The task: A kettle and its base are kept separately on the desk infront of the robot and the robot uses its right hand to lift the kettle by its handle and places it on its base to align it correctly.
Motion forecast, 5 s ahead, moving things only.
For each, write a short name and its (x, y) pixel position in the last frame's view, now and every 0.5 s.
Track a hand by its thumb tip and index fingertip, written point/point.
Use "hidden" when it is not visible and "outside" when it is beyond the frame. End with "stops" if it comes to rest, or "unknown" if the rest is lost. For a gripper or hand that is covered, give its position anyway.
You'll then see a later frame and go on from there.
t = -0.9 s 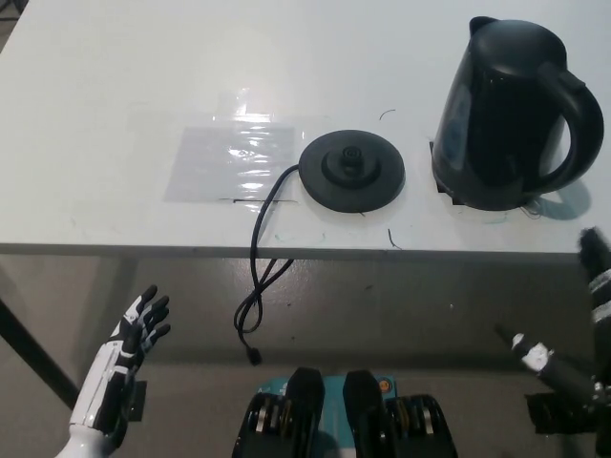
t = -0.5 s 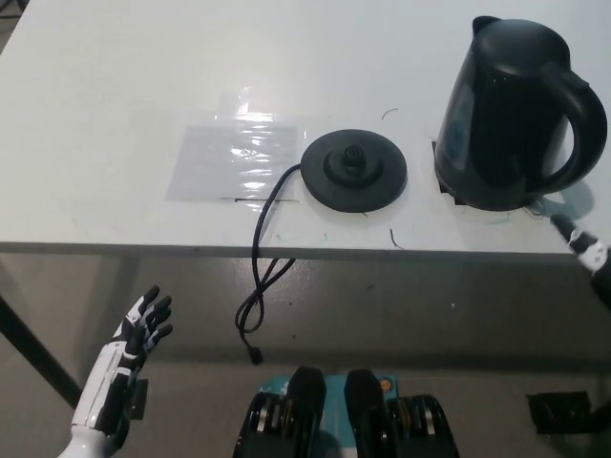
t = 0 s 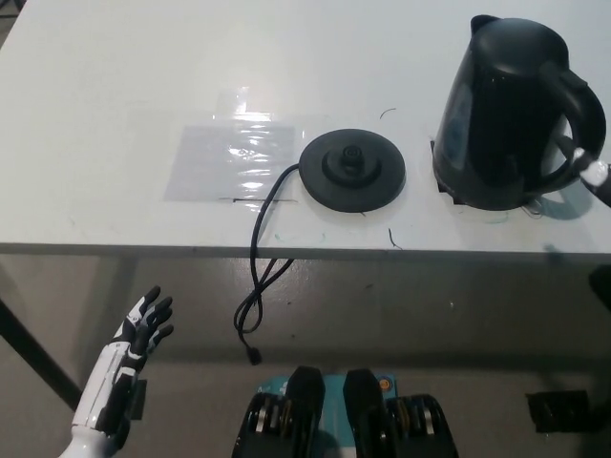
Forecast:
black electric kettle: (514, 115) (514, 115) (514, 115) (516, 115) (530, 115) (540, 115) (548, 100) (536, 61) (471, 38) (376, 29) (361, 67)
right robot hand: (559, 140)/(609, 52) (543, 123)/(609, 40) (537, 133)/(609, 41) (544, 133)/(609, 51) (582, 105)/(609, 71) (589, 97)/(609, 65) (601, 57)/(609, 27) (585, 14)/(598, 0) (506, 0)/(523, 0) (405, 0)/(420, 0) (378, 10)/(393, 0)

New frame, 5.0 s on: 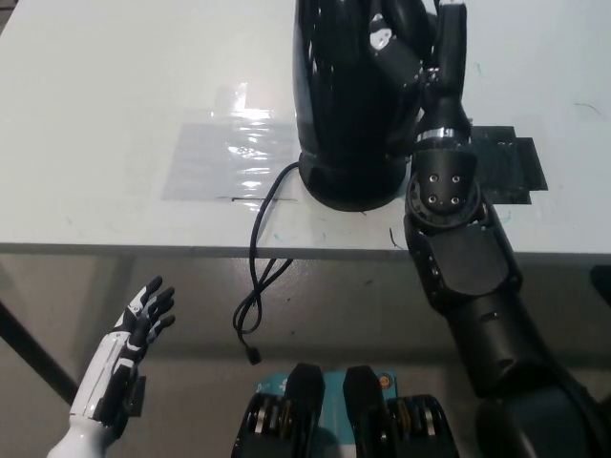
black electric kettle: (361, 67) (363, 76) (361, 89) (362, 96) (357, 99) (352, 100) (354, 102) (356, 106) (358, 108) stops
left robot hand: (143, 320)/(159, 280) (144, 319)/(159, 279) (143, 317)/(159, 277) (141, 314)/(159, 274) (140, 310)/(158, 271) (140, 307)/(158, 268) (140, 307)/(158, 267) (141, 307)/(158, 267) (150, 306)/(157, 262) (153, 305)/(157, 261) (138, 300)/(155, 261)
right robot hand: (378, 10)/(393, 0) (377, 17)/(394, 0) (376, 34)/(394, 3) (379, 48)/(401, 10) (374, 56)/(395, 18) (368, 61)/(394, 19) (370, 89)/(420, 26) (372, 152)/(439, 56) (370, 137)/(441, 24) (435, 106)/(522, 3) (524, 201)/(609, 95)

